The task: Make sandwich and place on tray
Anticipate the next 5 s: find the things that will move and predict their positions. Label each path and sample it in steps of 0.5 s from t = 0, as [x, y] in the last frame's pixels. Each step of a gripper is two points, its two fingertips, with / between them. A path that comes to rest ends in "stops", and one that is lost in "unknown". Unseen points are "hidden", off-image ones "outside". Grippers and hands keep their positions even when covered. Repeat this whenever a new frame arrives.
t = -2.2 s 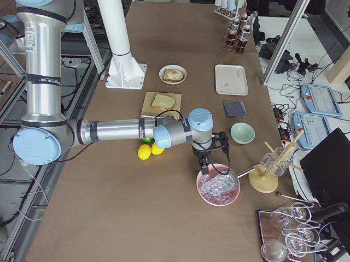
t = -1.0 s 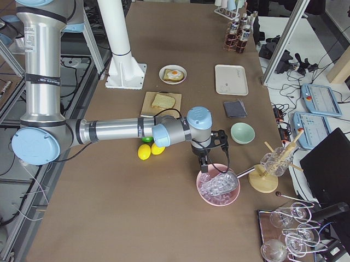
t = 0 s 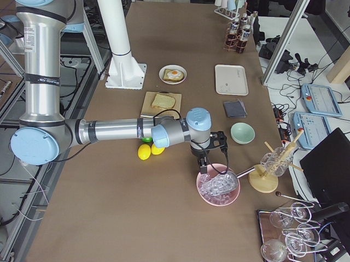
bread slice: [164, 102] [164, 102] [164, 102] [164, 102] [164, 102] [164, 102] [164, 102] [164, 102] [164, 99] [167, 91] [170, 82]
robot's right gripper: [199, 154]/[203, 171] [199, 152]/[202, 169] [198, 134]/[199, 150] [188, 106]/[186, 120] [177, 94]/[174, 106] [174, 99]/[172, 109] [170, 103]/[168, 113] [168, 104]/[166, 112] [166, 105]/[165, 112] [166, 104]/[166, 106] [170, 91]/[170, 93]

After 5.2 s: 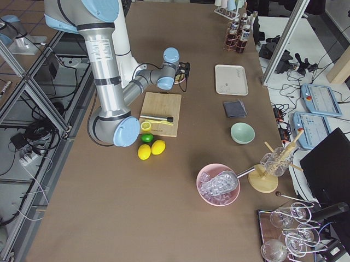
bread slice: [172, 78] [173, 74] [174, 71] stops
robot's left gripper: outside outside outside outside outside outside outside outside outside outside/[190, 1] [190, 11]/[190, 15]
robot's right gripper: [172, 83]/[172, 84] [175, 72]/[175, 74] [177, 70]/[177, 71] [175, 73]/[175, 74] [175, 71]/[175, 77] [181, 71]/[179, 83] [188, 89]/[187, 102] [189, 118]/[191, 133] [186, 147]/[190, 164] [184, 163]/[189, 180] [185, 163]/[190, 180]

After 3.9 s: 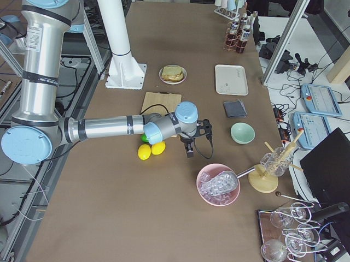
bread slice: [172, 71] [172, 71] [172, 71] [172, 71] [172, 71] [172, 71] [172, 71] [176, 70] [181, 68] [187, 66] [204, 69]
round white plate: [173, 75] [173, 75] [173, 75] [173, 75] [173, 75] [173, 75] [173, 75] [177, 74] [182, 72] [188, 70] [205, 73]
toast with fried egg: [173, 75] [173, 75] [173, 75] [173, 75] [173, 75] [173, 75] [173, 75] [177, 74] [182, 72] [188, 70] [205, 73]
robot's left gripper: outside outside [190, 7]/[190, 11] [187, 30]/[188, 34] [179, 53]/[179, 58] [175, 62]/[175, 66] [174, 66]/[173, 68] [173, 67]/[173, 68] [175, 67]/[175, 67] [194, 59]/[194, 59] [218, 58]/[218, 58]
robot's right gripper: [186, 140]/[190, 157] [185, 162]/[189, 179] [185, 163]/[190, 181] [186, 161]/[192, 178] [189, 155]/[194, 172] [187, 150]/[193, 167] [187, 150]/[193, 167] [187, 150]/[192, 167] [187, 149]/[192, 166] [187, 147]/[192, 164] [188, 144]/[194, 160]

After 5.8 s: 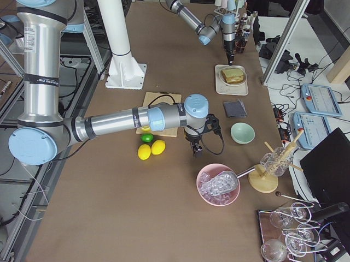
robot's left gripper: [229, 65]/[229, 65] [223, 58]/[225, 61] [212, 39]/[213, 44] [205, 14]/[202, 19] outside outside stops
robot's right gripper: [188, 139]/[195, 155] [188, 137]/[195, 153] [187, 137]/[194, 153] [187, 138]/[194, 154] [188, 142]/[194, 158] [186, 151]/[191, 169] [185, 157]/[189, 175] [184, 161]/[187, 179] stops

